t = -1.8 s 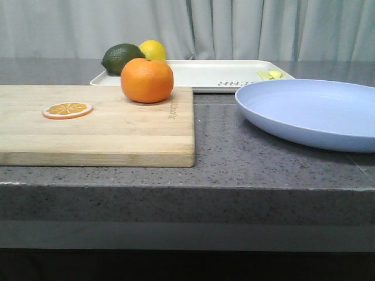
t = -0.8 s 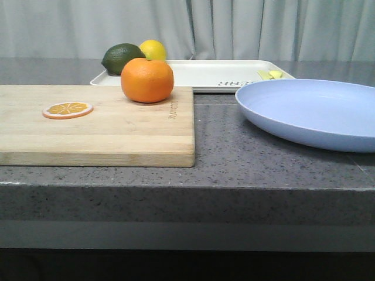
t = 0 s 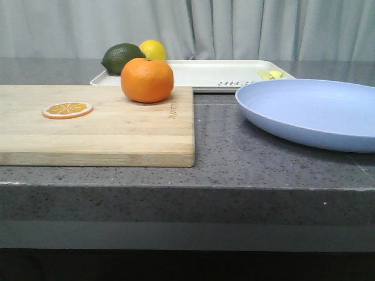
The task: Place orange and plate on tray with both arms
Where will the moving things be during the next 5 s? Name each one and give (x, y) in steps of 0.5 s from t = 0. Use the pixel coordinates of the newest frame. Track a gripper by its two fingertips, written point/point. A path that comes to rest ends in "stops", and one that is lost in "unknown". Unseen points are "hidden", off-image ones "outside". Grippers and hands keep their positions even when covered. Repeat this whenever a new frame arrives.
whole orange: (147, 80) (147, 80) (147, 80) (147, 80) (147, 80) (147, 80) (157, 74) (186, 54) (229, 47) (298, 81) (321, 96)
left gripper: outside outside outside outside outside (121, 80)/(178, 92) (132, 83)/(188, 94) (161, 64)/(220, 74) (203, 56)/(263, 68) (270, 88)/(332, 104) (292, 95)/(358, 111)

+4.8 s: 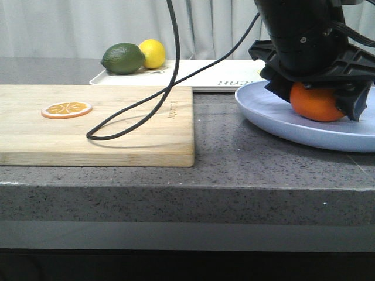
whole orange: (321, 97) (323, 95) (323, 95) (323, 95) (323, 95) (323, 95) (323, 95) (323, 95) (322, 95) (317, 91) (307, 83)
light blue plate: (321, 114) (321, 114) (321, 114) (321, 114) (321, 114) (321, 114) (321, 114) (321, 114) (320, 114) (316, 110) (307, 101)
left gripper: (292, 103)/(355, 120) (292, 83)/(363, 98) outside outside outside outside outside outside outside outside outside

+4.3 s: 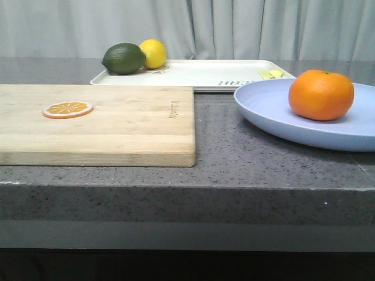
whole orange: (321, 95) (311, 86) (301, 77) (277, 61) (215, 29) (203, 51) (204, 56) (204, 59) stops
light blue plate: (319, 114) (310, 105) (301, 96) (279, 79) (216, 44) (204, 61) (205, 65) (205, 69) stops
right gripper: outside outside outside (353, 87)/(357, 95) (278, 49)/(285, 57) (255, 64)/(259, 71) (254, 68)/(258, 76) (251, 70)/(260, 79) (250, 60)/(268, 71) outside outside

